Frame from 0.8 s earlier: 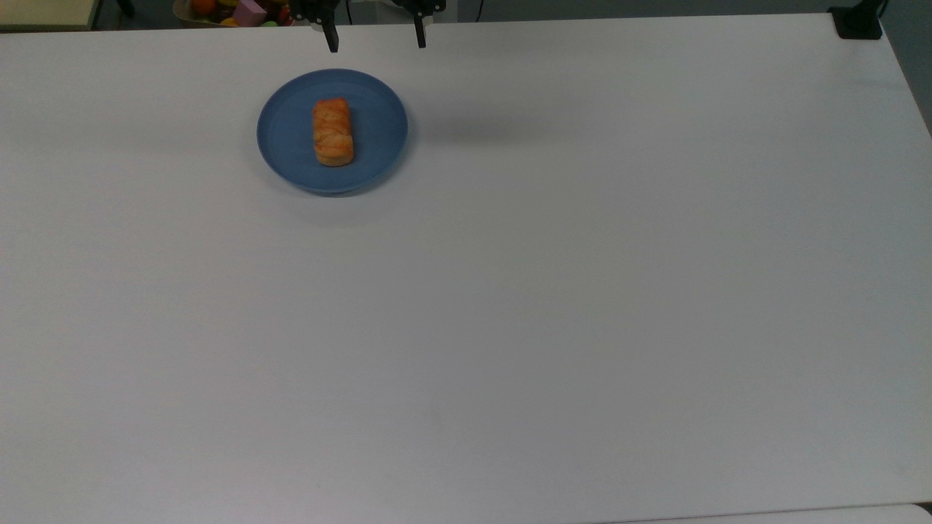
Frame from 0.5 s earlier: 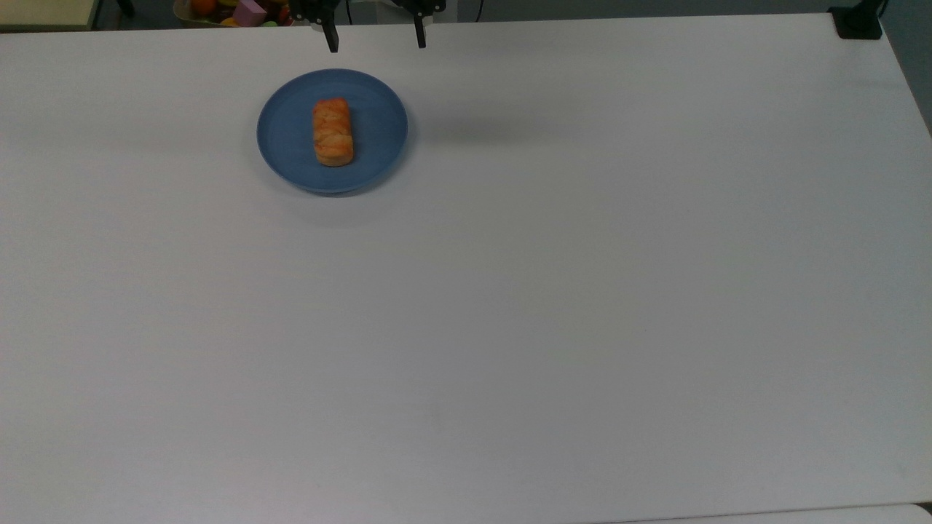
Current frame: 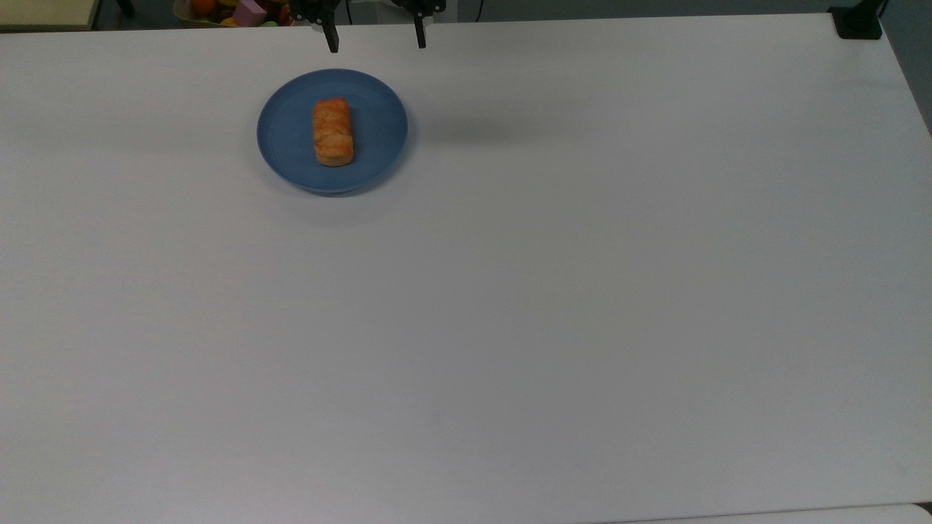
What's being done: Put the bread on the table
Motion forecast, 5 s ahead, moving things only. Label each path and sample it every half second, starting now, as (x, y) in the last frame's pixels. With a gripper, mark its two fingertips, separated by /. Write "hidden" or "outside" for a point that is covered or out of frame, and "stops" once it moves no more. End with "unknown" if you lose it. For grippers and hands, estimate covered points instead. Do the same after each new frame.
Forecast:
bread roll: (333, 132) (333, 132) (333, 132) (333, 132) (333, 132) (333, 132) (333, 132) (333, 135) (330, 129) (323, 99) (385, 75)
black robot gripper: (333, 51)/(422, 47) (335, 54)/(422, 51) (325, 63)/(409, 61) (295, 79)/(375, 81) (282, 97)/(355, 97) (291, 119)/(357, 112) (303, 138)/(362, 129) (313, 138)/(352, 132) (314, 126)/(344, 121) (306, 91)/(336, 87) (365, 68)/(398, 62)

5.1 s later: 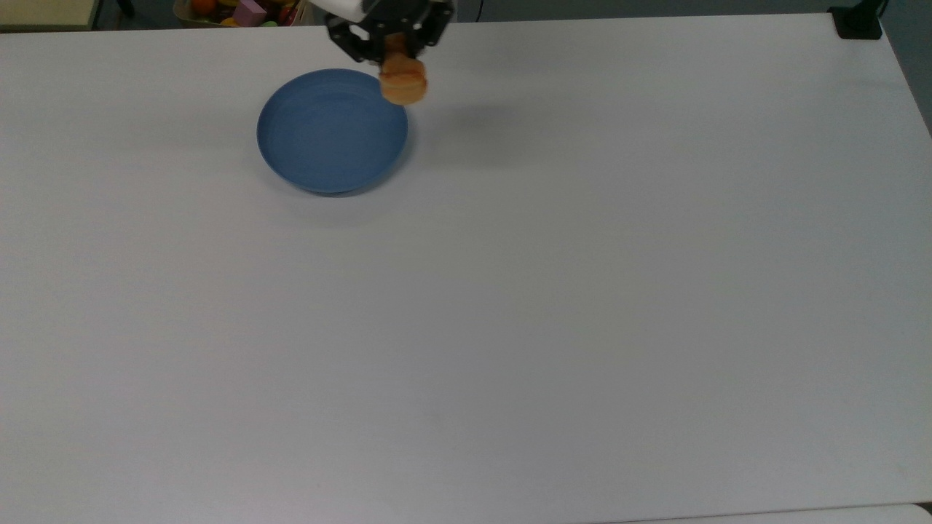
bread roll: (400, 70) (528, 125) (643, 207) (699, 245) (713, 268) (711, 281) stops
black robot gripper: (380, 64)/(414, 57) (506, 121)/(541, 111) (622, 213)/(656, 195) (679, 252)/(711, 233) (692, 276)/(725, 256) (682, 285)/(739, 267) (685, 278)/(752, 260) (600, 206)/(677, 195) (461, 77)/(547, 78) outside (371, 36)/(460, 35)

